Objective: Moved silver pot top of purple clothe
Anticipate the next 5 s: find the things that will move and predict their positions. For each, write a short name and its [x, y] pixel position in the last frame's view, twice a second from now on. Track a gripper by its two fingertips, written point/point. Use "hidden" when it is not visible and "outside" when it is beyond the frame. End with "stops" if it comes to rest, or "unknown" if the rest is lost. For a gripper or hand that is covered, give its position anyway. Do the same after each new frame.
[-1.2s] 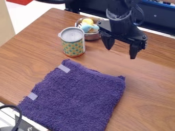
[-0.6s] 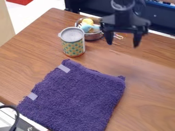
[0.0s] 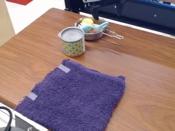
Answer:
silver pot: [92, 29] [92, 29] [92, 29] [92, 29] [92, 29] [92, 28] [93, 27] [100, 28] [106, 31] [113, 36] [121, 43]
light blue dish brush: [91, 27] [91, 27] [91, 27] [91, 27] [91, 27] [92, 27] [93, 26] [99, 28] [105, 30] [111, 35] [120, 44]
yellow toy food: [88, 24] [88, 24] [88, 24] [88, 24] [88, 24] [88, 23] [89, 22] [96, 23] [102, 25] [108, 30] [118, 37]
black robot gripper: [97, 20]/[119, 16] [95, 16]/[115, 12] [95, 21]/[114, 17] [96, 22]/[115, 20] [97, 27]/[115, 26] [103, 28]/[113, 29] [106, 27]/[110, 28] [112, 29]/[116, 30] [119, 32]/[123, 33] [126, 38]/[131, 40] [137, 48]/[141, 50]

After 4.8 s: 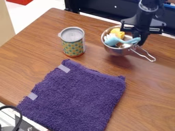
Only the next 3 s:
silver pot: [120, 41] [123, 47] [124, 52] [124, 56] [124, 60] stops
light blue dish brush: [119, 40] [122, 47] [122, 53] [121, 56] [120, 59] stops
yellow toy food: [117, 34] [120, 40] [121, 45] [120, 49] [120, 53] stops
black robot gripper: [136, 44]/[140, 46] [139, 51]/[144, 53] [140, 57]/[144, 59] [136, 61]/[144, 63] [133, 64]/[148, 66] [128, 56]/[151, 58] [112, 55]/[137, 60]

